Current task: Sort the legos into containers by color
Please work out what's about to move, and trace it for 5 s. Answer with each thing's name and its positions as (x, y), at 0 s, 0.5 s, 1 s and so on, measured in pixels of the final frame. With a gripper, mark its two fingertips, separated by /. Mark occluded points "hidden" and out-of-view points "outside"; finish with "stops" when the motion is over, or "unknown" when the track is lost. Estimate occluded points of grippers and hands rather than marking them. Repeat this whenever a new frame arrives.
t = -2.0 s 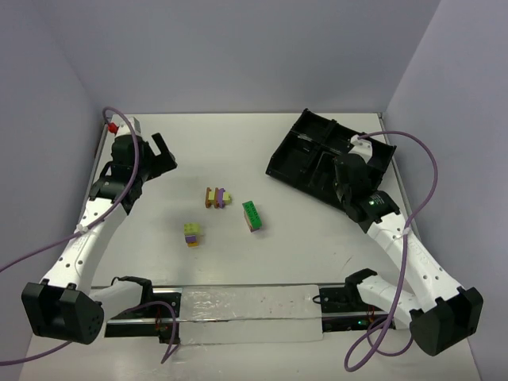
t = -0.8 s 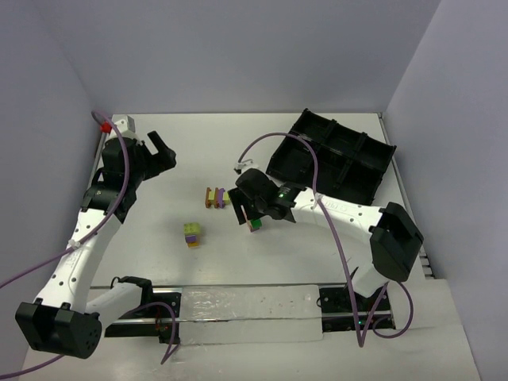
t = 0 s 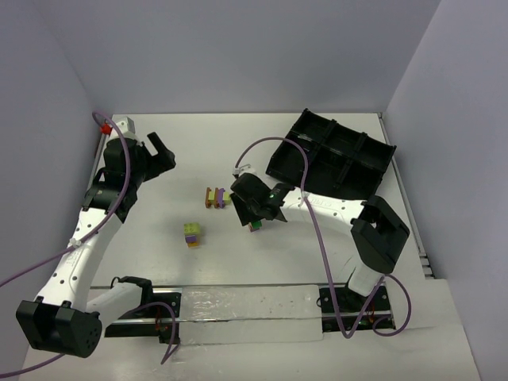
green lego brick: (255, 221) (253, 221) (255, 204) (257, 201) (253, 203) (252, 203) (252, 204) (252, 203) (259, 193) (263, 190) (299, 172)
green lego brick: hidden hidden (246, 189) (248, 186) (243, 186) (242, 186) (242, 187) (242, 187) (247, 184) (257, 209) (261, 201)
yellow curved lego brick: hidden hidden (245, 200) (246, 198) (242, 199) (241, 199) (243, 200) (243, 199) (237, 182) (240, 170) (235, 162)
red lego brick: (252, 219) (250, 220) (242, 203) (241, 200) (237, 202) (236, 201) (236, 205) (236, 205) (230, 189) (233, 177) (230, 167)
purple lego brick with orange pattern: (251, 221) (249, 222) (240, 206) (235, 205) (230, 209) (228, 208) (229, 211) (229, 210) (223, 195) (227, 183) (224, 173)
robot's left gripper: (147, 164)/(172, 154) (147, 165)/(173, 154) (165, 164)/(188, 157) (207, 164)/(214, 171) (222, 179)/(225, 192) (234, 187)/(235, 198) (239, 191)/(240, 197) (240, 192)/(240, 197) (230, 174)/(231, 178) (234, 167)/(236, 168) (226, 162)/(231, 160)
robot's right gripper: (244, 218)/(258, 211) (247, 217)/(255, 214) (253, 188)/(260, 187) (251, 196)/(254, 193) (247, 196)/(249, 193) (246, 195)/(248, 192) (246, 196)/(248, 193) (246, 196)/(248, 193) (253, 185)/(255, 182) (254, 182)/(258, 181) (293, 165)/(301, 168)

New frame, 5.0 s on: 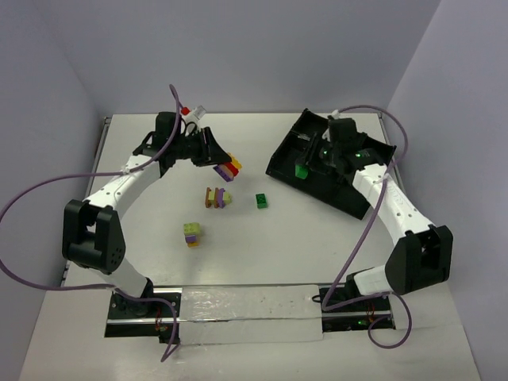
green lego brick: (302, 171) (320, 132) (313, 129) (298, 154) (288, 171) hidden hidden hidden hidden (289, 172) (290, 172)
green lego brick: (261, 201) (260, 201) (260, 201) (260, 201) (260, 201) (260, 201) (260, 201) (269, 189) (279, 174) hidden (290, 154)
yellow curved lego brick: (234, 162) (229, 152) (227, 153) (225, 152) (221, 152) (215, 155) (210, 157) (209, 157) (208, 157) (207, 157) (214, 159)
red lego brick: (230, 167) (226, 157) (224, 159) (221, 158) (218, 158) (212, 160) (208, 163) (206, 163) (205, 163) (205, 163) (211, 165)
purple lego brick with orange pattern: (224, 172) (221, 163) (218, 164) (216, 163) (212, 164) (207, 167) (203, 169) (202, 169) (201, 170) (200, 170) (206, 171)
robot's left gripper: (225, 160)/(231, 159) (220, 151)/(227, 148) (217, 152)/(224, 150) (215, 152)/(222, 150) (210, 151)/(217, 149) (201, 154)/(209, 152) (199, 157)/(208, 155) stops
robot's right gripper: (297, 163)/(305, 165) (320, 122)/(328, 126) (313, 122)/(321, 126) (294, 136)/(306, 140) (284, 140)/(302, 146) (260, 194)/(282, 201) (255, 199)/(272, 204) (251, 200)/(263, 203) (256, 195)/(265, 196) (290, 150)/(298, 153) (284, 140)/(303, 148)

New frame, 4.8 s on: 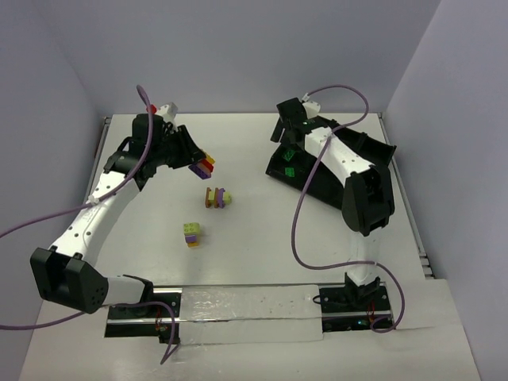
yellow curved lego brick: (207, 157) (224, 161) (238, 163) (240, 165) (240, 166) (240, 167) (239, 169) (239, 169) (238, 169) (239, 169) (250, 156)
red lego brick: (205, 163) (220, 167) (232, 170) (234, 172) (234, 173) (233, 174) stops
purple lego brick with orange pattern: (200, 170) (214, 174) (225, 176) (226, 177) (226, 178) (226, 178) (225, 181) stops
robot's left gripper: (197, 157)/(205, 155) (209, 159)/(216, 157) (233, 162)/(236, 162) (236, 160)/(236, 161) (236, 162)/(236, 162) (235, 162)/(236, 163) (235, 161)/(236, 164) (223, 164)/(225, 166) (227, 167)/(227, 168) stops
robot's right gripper: (280, 141)/(302, 149) (278, 149)/(296, 153) (253, 170)/(264, 165) (245, 170)/(250, 166) (239, 169)/(241, 166) (238, 170)/(239, 169) (237, 173)/(238, 172) (237, 172)/(238, 171) (237, 172)/(238, 171) (237, 173)/(238, 172) (246, 163)/(247, 163)

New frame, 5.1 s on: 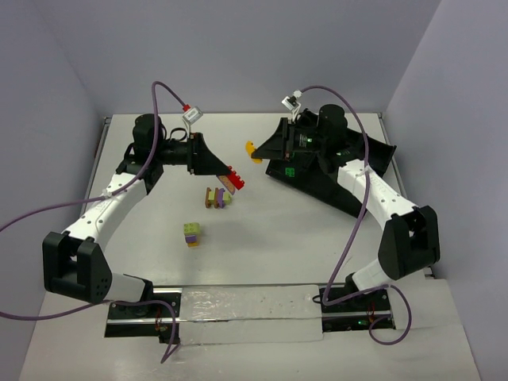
yellow curved lego brick: (253, 152) (256, 153) (279, 137) (312, 153) (326, 168) (323, 181) stops
red lego brick: (234, 178) (234, 178) (233, 175) (232, 170) (231, 169) (232, 169) (233, 170) stops
purple lego brick with orange pattern: (226, 183) (226, 183) (225, 180) (224, 176) (224, 175) (225, 175) (226, 176) stops
robot's left gripper: (230, 170)/(230, 170) (230, 170)/(230, 171) (228, 167)/(229, 167) (225, 163)/(227, 163) (224, 161)/(227, 160) (225, 160)/(227, 160) (228, 161)/(230, 162) (230, 162)/(231, 163) (230, 162)/(231, 163) (225, 158)/(231, 160) (223, 163)/(226, 164)
robot's right gripper: (251, 155)/(252, 155) (254, 155)/(256, 156) (277, 139)/(284, 139) (323, 154)/(332, 157) (321, 165)/(336, 169) (302, 151)/(318, 155) (250, 171)/(259, 164) (237, 174)/(242, 170) (233, 177)/(235, 176) (233, 175)/(235, 173) (236, 174)/(238, 172)

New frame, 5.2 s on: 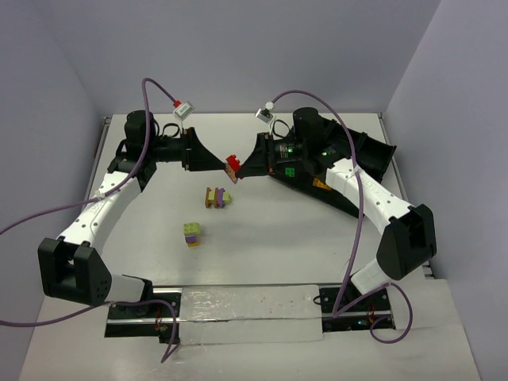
red lego brick: (237, 167) (237, 166) (238, 167) (253, 157) (302, 148) hidden (355, 194) (346, 191) stops
purple lego brick with orange pattern: (229, 172) (230, 172) (232, 174) (234, 176) (231, 171) (231, 168) (235, 166) (242, 168) (244, 166) (245, 164) (272, 156)
robot's left gripper: (223, 164)/(225, 165) (227, 165)/(228, 165) (228, 166)/(229, 167) (229, 171)/(230, 172) (223, 168)/(227, 168) (223, 165)/(227, 165) (227, 159)/(231, 160) (236, 162)/(238, 163) (239, 159)/(239, 160) (240, 160)/(240, 161) (235, 159)/(241, 160)
robot's right gripper: (236, 173)/(238, 172) (236, 173)/(238, 172) (239, 174)/(240, 173) (252, 164)/(254, 164) (325, 170)/(333, 175) (357, 195)/(364, 201) (350, 178)/(366, 192) (277, 159)/(291, 157) (252, 176)/(259, 169) (243, 173)/(244, 172) (264, 158)/(269, 158)

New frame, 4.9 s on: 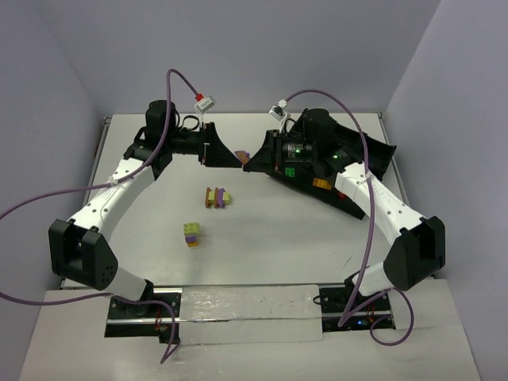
purple lego brick with orange pattern: (244, 160) (349, 145) (359, 151) (370, 157) (375, 161) stops
lime, purple and orange lego stack: (192, 234) (192, 234) (192, 234) (192, 234) (192, 234) (192, 234) (192, 234) (192, 234) (192, 234) (193, 231) (194, 224)
robot's left gripper: (239, 161)/(242, 163) (214, 151)/(227, 148) (205, 152)/(222, 148) (206, 156)/(223, 151) (194, 165)/(214, 160) (178, 200)/(202, 195) (175, 226)/(197, 213) (150, 225)/(168, 204) (144, 221)/(161, 198) (138, 222)/(155, 199) (139, 223)/(157, 200)
robot's right gripper: (245, 167)/(248, 166) (342, 152)/(349, 157) (373, 144)/(379, 150) (372, 145)/(384, 155) (357, 138)/(372, 148) (257, 172)/(274, 172) (243, 181)/(258, 176) (206, 241)/(211, 223) (183, 229)/(187, 210) (185, 235)/(187, 216) (186, 232)/(187, 224)

